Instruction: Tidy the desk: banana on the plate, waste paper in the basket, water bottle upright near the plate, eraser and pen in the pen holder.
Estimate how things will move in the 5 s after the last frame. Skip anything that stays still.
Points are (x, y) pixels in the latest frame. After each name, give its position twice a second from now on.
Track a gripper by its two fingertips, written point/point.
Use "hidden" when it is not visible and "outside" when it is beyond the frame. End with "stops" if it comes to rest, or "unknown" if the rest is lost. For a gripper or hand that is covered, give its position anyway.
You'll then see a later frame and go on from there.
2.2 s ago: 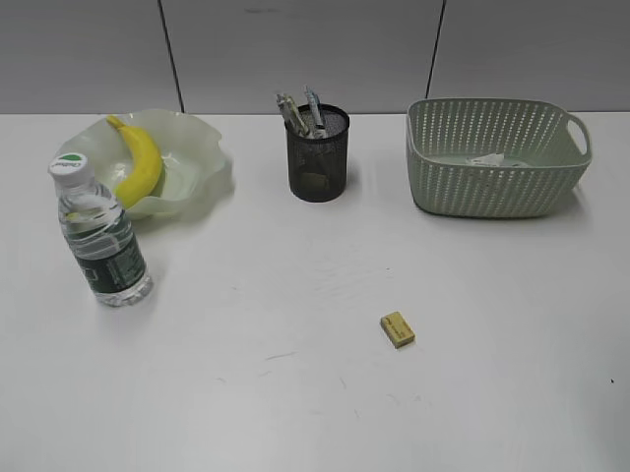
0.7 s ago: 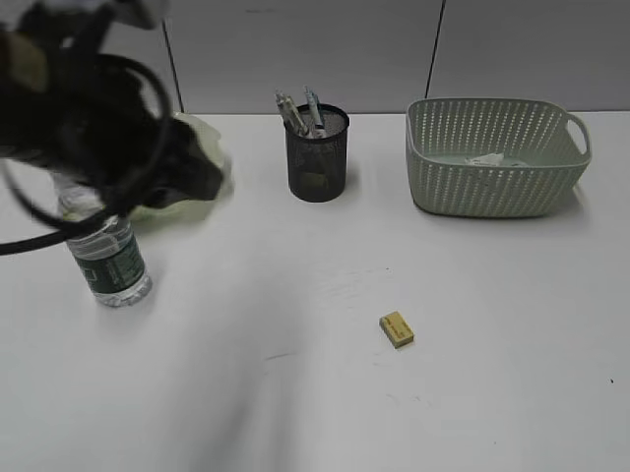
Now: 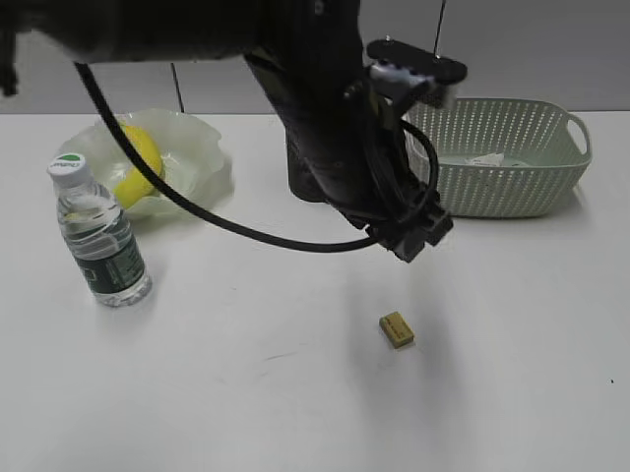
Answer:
small yellow eraser: (397, 329) (397, 329) (397, 329) (397, 329) (397, 329) (397, 329) (407, 290) hidden hidden hidden hidden
robot's left gripper: (367, 222)/(408, 249) (377, 286)/(422, 328) (387, 312)/(429, 355) (380, 316)/(419, 359) (389, 306)/(424, 344) (388, 317)/(416, 349) (402, 282)/(421, 303) (397, 139)/(416, 158) (325, 61)/(345, 74) (311, 81)/(330, 90) (313, 109)/(332, 118)

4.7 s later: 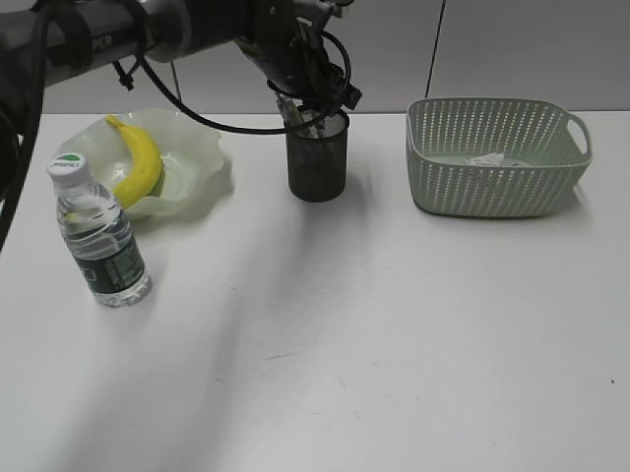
robot's left gripper: (313, 97)/(332, 106) (312, 111)/(331, 120) (311, 61)/(334, 71) (292, 4)/(319, 14) outside outside/(4, 26) outside stops

